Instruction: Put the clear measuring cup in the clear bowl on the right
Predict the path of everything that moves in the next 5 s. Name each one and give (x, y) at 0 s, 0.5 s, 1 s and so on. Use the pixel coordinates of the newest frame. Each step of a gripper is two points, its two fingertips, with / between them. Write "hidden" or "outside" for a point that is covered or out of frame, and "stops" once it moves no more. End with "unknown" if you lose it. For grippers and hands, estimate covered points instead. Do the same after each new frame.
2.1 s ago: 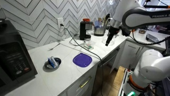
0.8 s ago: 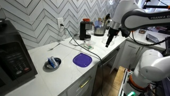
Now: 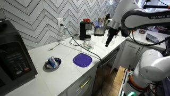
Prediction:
gripper: (109, 42)/(106, 47) (107, 39)/(103, 42) (104, 36)/(98, 37) (101, 35)/(95, 37) (101, 35)/(95, 37) (101, 36)/(94, 37) (98, 38)/(92, 41) (95, 39)/(89, 42) (95, 40)/(89, 43) (98, 40)/(93, 43) (97, 39)/(91, 43)

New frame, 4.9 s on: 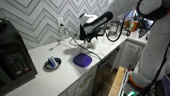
clear measuring cup: (93, 43) (93, 43) (93, 43) (94, 43) (94, 43) (94, 43) (94, 40) (99, 34) (105, 35) (108, 38) (109, 40)
gripper: (97, 40)/(91, 43) (96, 39)/(91, 43) (99, 38)/(94, 40) (99, 38)/(95, 40) (100, 40)/(97, 42) (99, 42)/(98, 42) (98, 40)/(98, 40) (102, 32)/(102, 32) (109, 34)/(109, 34) (114, 36)/(114, 36) (113, 37)/(113, 37)

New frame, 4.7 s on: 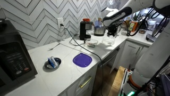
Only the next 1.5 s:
gripper: (114, 36)/(114, 36) (112, 38)/(112, 38) (112, 39)/(112, 39) (109, 35)/(107, 37)

